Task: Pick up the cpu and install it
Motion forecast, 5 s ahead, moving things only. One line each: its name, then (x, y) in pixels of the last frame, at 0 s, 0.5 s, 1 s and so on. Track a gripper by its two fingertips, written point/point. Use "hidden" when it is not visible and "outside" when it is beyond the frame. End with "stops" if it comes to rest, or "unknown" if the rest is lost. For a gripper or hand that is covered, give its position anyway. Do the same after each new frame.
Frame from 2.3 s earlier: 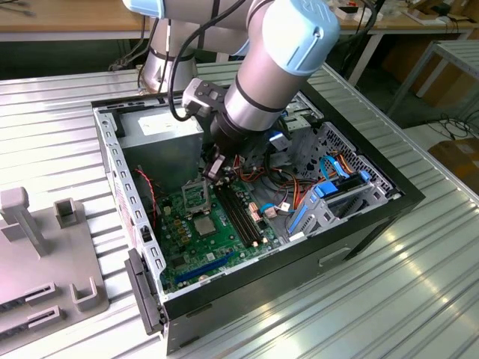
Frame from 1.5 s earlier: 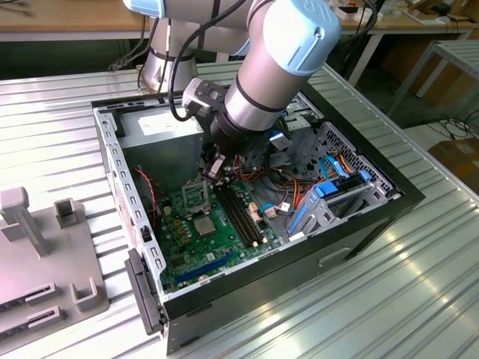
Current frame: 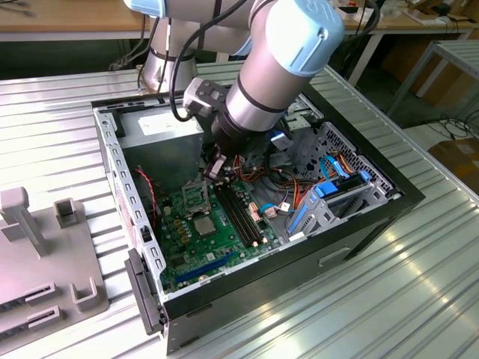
metal CPU socket load plate: (195, 198) (196, 199) (196, 199) (196, 199) (197, 200) (197, 201) (197, 201) (197, 202) (198, 204) (198, 205) (199, 209)
gripper: (209, 175)/(209, 175) (209, 176)/(209, 176) (210, 177)/(210, 177) (211, 178)/(211, 178) (211, 179)/(211, 180) (212, 181)/(212, 181) (213, 183)/(213, 183) (214, 184)/(214, 184) (215, 186)/(215, 186) stops

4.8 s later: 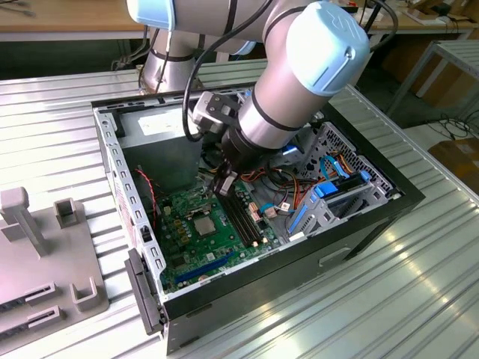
metal CPU socket load plate: (198, 206) (200, 212) (202, 217) (204, 223) stops

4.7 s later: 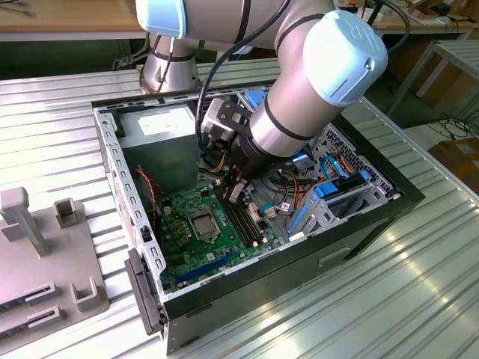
gripper: (223, 193)/(223, 193) (223, 193)/(223, 193) (223, 193)/(223, 193) (223, 193)/(223, 193) (223, 193)/(223, 193) (225, 191)/(225, 191) (225, 189)/(225, 190) (224, 185)/(224, 185) (220, 178)/(220, 179) (218, 175)/(218, 175) (215, 178)/(215, 178)

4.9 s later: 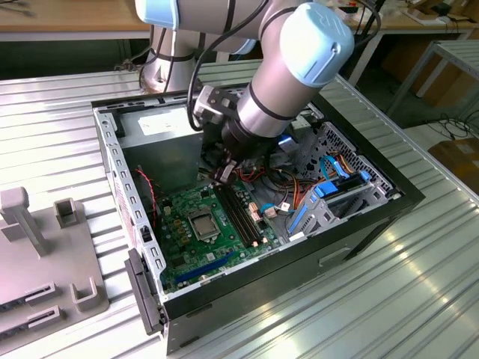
gripper: (216, 178)/(216, 178) (213, 179)/(212, 179) (210, 180)/(210, 181) (210, 182)/(210, 182) (211, 185)/(211, 185) (212, 187)/(212, 187) (213, 188)/(213, 188) (214, 191)/(214, 191) (214, 193)/(214, 193) stops

